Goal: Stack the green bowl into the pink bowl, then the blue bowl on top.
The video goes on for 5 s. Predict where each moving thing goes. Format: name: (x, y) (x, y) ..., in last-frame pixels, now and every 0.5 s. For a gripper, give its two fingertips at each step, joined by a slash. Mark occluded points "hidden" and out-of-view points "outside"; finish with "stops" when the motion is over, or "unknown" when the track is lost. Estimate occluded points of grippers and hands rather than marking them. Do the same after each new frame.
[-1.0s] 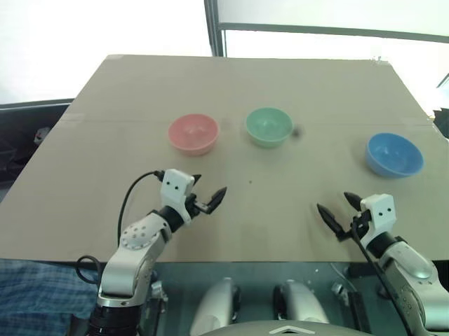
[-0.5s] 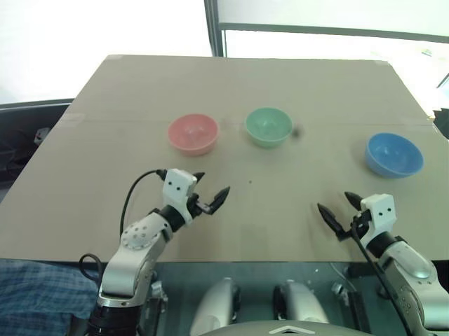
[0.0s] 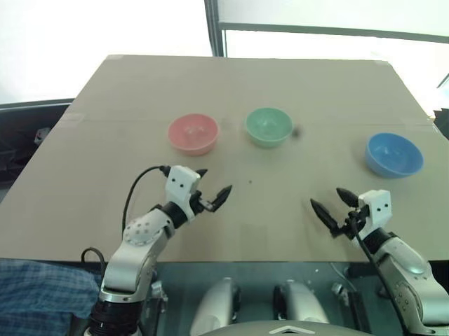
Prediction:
pink bowl: (194, 134) (194, 134) (193, 134) (187, 132) (210, 138) (251, 180) (259, 178) (257, 178) (257, 178) (254, 179) (252, 179)
green bowl: (269, 127) (269, 127) (269, 127) (269, 127) (269, 127) (269, 127) (269, 127) (267, 127) (267, 127) (263, 126) (262, 120)
blue bowl: (394, 155) (394, 155) (394, 155) (394, 155) (394, 155) (394, 155) (394, 155) (391, 154) (391, 154) (387, 153) (384, 151)
left gripper: (208, 169)/(232, 185) (208, 149)/(235, 161) (196, 146)/(219, 159) (201, 142)/(211, 147) (224, 150)/(232, 155) (257, 204)/(256, 214) (258, 181)/(261, 215) (218, 137)/(240, 158) (172, 126)/(199, 144) (173, 135)/(199, 153) (173, 138)/(199, 157)
right gripper: (310, 198)/(336, 188) (290, 192)/(312, 170) (288, 188)/(311, 167) (291, 186)/(315, 167) (293, 188)/(316, 169) (294, 188)/(319, 169) (294, 188)/(319, 169) (298, 185)/(320, 162) (272, 136)/(290, 111) (252, 141)/(265, 121) (248, 139)/(253, 132)

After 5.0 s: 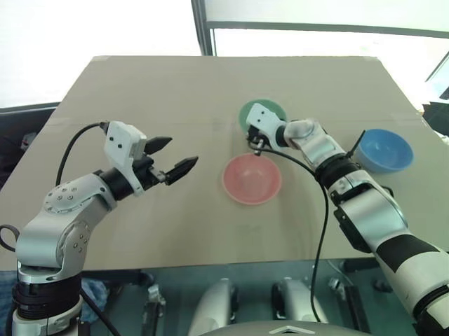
green bowl: (262, 120) (255, 128) (249, 161) (255, 177) (260, 176) stops
blue bowl: (384, 151) (386, 151) (389, 152) (391, 153) (394, 154) (398, 153) (375, 148) (302, 136) (269, 159) (262, 173) (261, 172)
left gripper: (173, 138)/(199, 157) (182, 136)/(205, 157) (204, 137)/(221, 162) (225, 143)/(235, 172) (253, 143)/(257, 174) (259, 144)/(263, 175) (250, 139)/(256, 170) (227, 128)/(237, 156) (213, 129)/(223, 157) (213, 132)/(223, 159) (192, 153)/(205, 178)
right gripper: (248, 139)/(253, 132) (243, 154)/(247, 146) (243, 190)/(243, 174) (274, 187)/(278, 163) (349, 150)/(369, 134) (368, 166)/(378, 154) (352, 165)/(357, 157) (291, 163)/(297, 155) (262, 186)/(263, 173) (300, 175)/(306, 160) (332, 189)/(337, 173)

